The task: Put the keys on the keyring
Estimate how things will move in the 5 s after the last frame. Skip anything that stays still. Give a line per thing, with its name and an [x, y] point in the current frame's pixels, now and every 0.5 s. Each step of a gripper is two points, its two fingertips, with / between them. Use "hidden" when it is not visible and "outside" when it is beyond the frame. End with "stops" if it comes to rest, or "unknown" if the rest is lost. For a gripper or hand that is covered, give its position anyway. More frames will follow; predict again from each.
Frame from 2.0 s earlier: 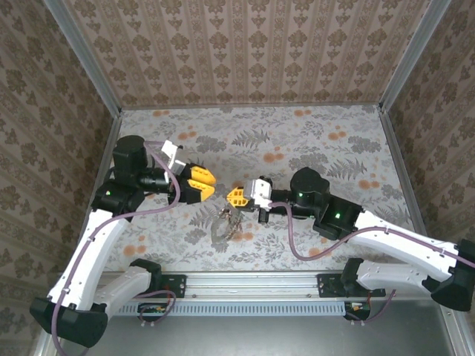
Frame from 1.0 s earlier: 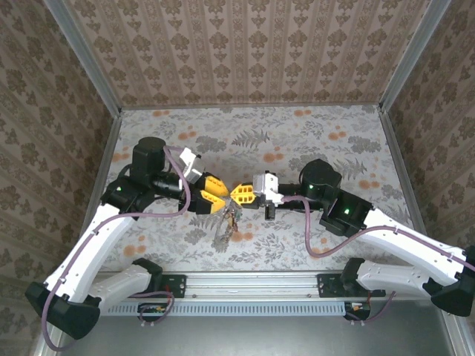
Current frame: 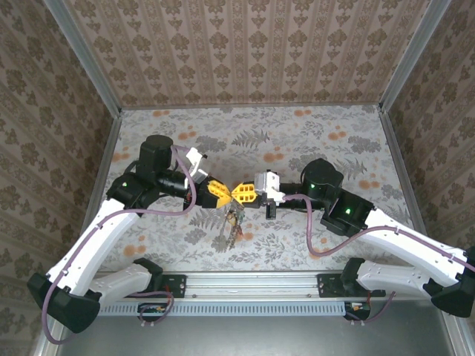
metal keyring plate with tagged keys: [232, 220] [234, 219] [235, 217] [236, 213] [237, 212] [236, 215] [236, 215] [238, 216] [240, 216] [242, 216] [244, 216]
robot's left gripper: [231, 199]/[231, 199] [231, 198]/[231, 198] [232, 194]/[232, 194] [233, 189]/[233, 189] [234, 188]/[234, 188] [231, 191]/[231, 192] [231, 194]/[231, 194] [230, 187]/[230, 195] [237, 186]/[238, 193] [238, 190]/[239, 194] [241, 192]/[241, 192]
robot's right gripper: [233, 194]/[233, 194] [235, 194]/[235, 193] [239, 195]/[239, 194] [240, 204]/[241, 195] [250, 187]/[252, 179] [239, 195]/[241, 186] [235, 194]/[236, 190] [238, 188]/[238, 187] [240, 190]/[240, 189] [241, 192]/[241, 191] [243, 193]/[243, 192]

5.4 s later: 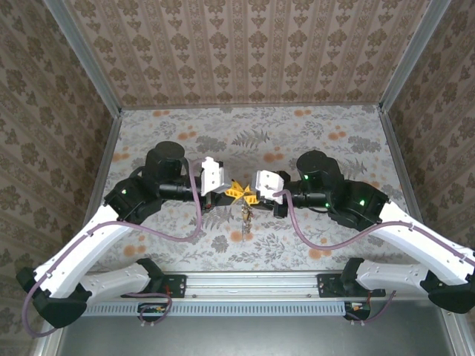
metal keyring plate with tagged keys: [246, 215] [247, 214] [249, 213] [251, 212] [245, 219] [242, 213] [235, 211] [236, 210] [240, 213] [244, 213] [244, 213]
robot's right gripper: [244, 198]/[245, 193] [245, 195]/[245, 191] [244, 188]/[245, 188] [248, 192]/[248, 192] [245, 199]/[246, 191] [243, 193]/[243, 187] [241, 188]/[242, 182] [242, 184]/[242, 183] [242, 187]/[242, 186] [241, 189]/[241, 188] [241, 192]/[241, 187]

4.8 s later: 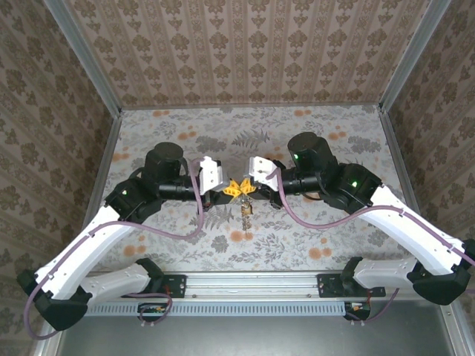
metal keyring plate with tagged keys: [246, 212] [242, 211] [242, 210] [246, 210] [246, 211] [240, 209] [239, 208] [241, 211] [243, 215] [232, 208] [237, 211]
robot's left gripper: [240, 192]/[240, 192] [237, 188]/[237, 188] [237, 187]/[237, 188] [239, 187]/[239, 189] [238, 188]/[238, 188] [239, 184]/[239, 184] [242, 186]/[243, 189] [241, 187]/[241, 187] [238, 189]/[238, 189] [237, 187]/[237, 187] [237, 174]/[238, 181]

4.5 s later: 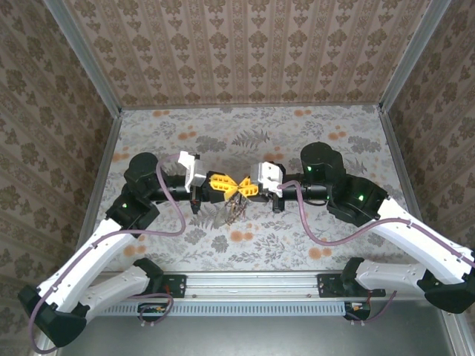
metal keyring plate with tagged keys: [232, 208] [237, 211] [242, 213] [245, 214] [243, 212] [237, 208] [239, 208] [242, 207] [242, 201] [252, 184] [262, 185]
robot's left gripper: [237, 187]/[237, 187] [237, 174]/[238, 181] [236, 181]/[238, 190] [238, 185]/[240, 194] [241, 189]/[241, 189] [238, 186]/[238, 186] [238, 183]/[238, 183] [236, 181]/[236, 181] [231, 180]/[231, 180] [249, 154]/[249, 154] [256, 161]/[256, 161]
robot's right gripper: [239, 191]/[239, 190] [239, 188]/[239, 187] [243, 190]/[243, 189] [242, 188]/[242, 187] [244, 189]/[244, 188] [245, 190]/[246, 184] [245, 189]/[245, 187] [246, 188]/[247, 181] [260, 180]/[273, 161] [291, 166]/[320, 153] [301, 162]/[331, 154]

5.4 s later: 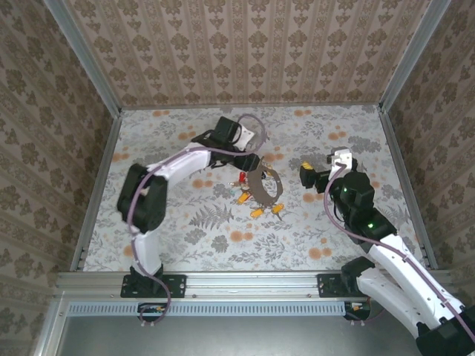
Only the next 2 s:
robot's left gripper: [245, 158]/[256, 163] [187, 160]/[213, 169] [147, 172]/[175, 172] [137, 169]/[163, 167] [144, 170]/[169, 170]
robot's right gripper: [306, 162]/[336, 157] [317, 168]/[345, 167] [314, 171]/[340, 168] [319, 165]/[345, 165] [319, 165]/[345, 165]

